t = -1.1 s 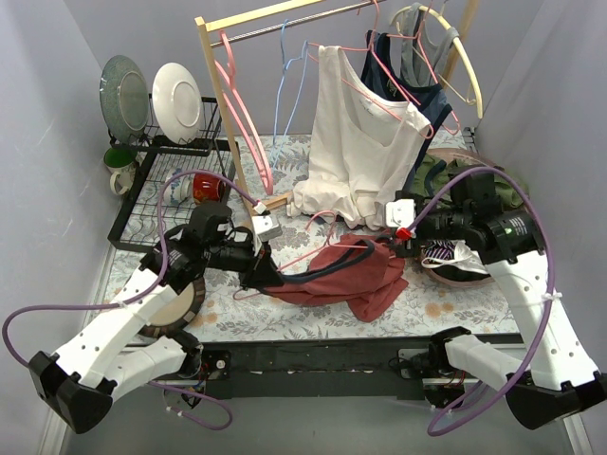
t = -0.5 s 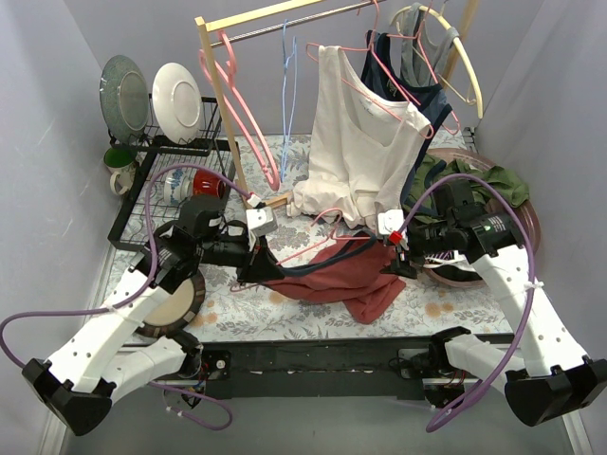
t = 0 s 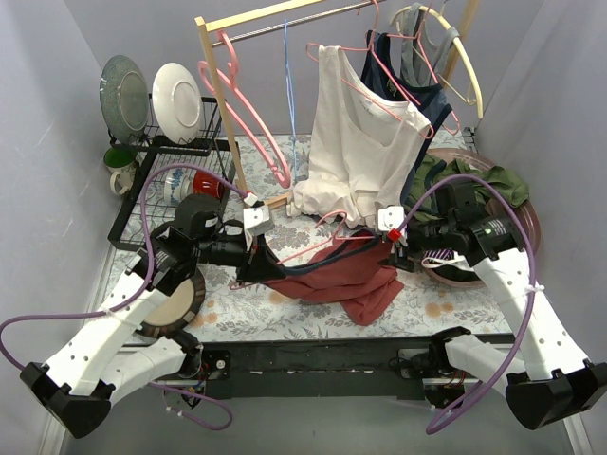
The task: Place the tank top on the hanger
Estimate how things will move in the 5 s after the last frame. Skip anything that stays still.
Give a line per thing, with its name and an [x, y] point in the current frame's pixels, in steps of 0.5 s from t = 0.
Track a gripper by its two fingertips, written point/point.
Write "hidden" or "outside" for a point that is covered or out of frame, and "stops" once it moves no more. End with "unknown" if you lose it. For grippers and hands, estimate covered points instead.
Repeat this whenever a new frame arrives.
red tank top: [343, 276] [343, 279] [343, 271] [353, 259] [361, 242] [354, 214] [344, 190] [336, 175] [334, 167] [334, 169] [338, 171]
thin pink wire hanger: [321, 251] [324, 251] [341, 226] [357, 205] [374, 179] [370, 134] [356, 98] [347, 72] [349, 60] [351, 62] [356, 68]
robot's left gripper: [286, 273]/[287, 275] [289, 268]/[289, 271] [281, 236]/[294, 269] [249, 229]/[273, 261] [241, 237]/[267, 266] [240, 242]/[265, 269] [243, 241]/[269, 267] [244, 240]/[270, 266] [245, 240]/[271, 266] [245, 240]/[270, 266] [247, 235]/[274, 257]
robot's right gripper: [377, 261]/[377, 233] [373, 254]/[373, 253] [393, 246]/[393, 245] [411, 238]/[411, 237] [415, 230]/[416, 230] [403, 181]/[404, 181] [374, 149]/[374, 149] [378, 120]/[378, 120] [376, 112]/[377, 111] [377, 112]/[378, 112] [400, 114]/[432, 95]

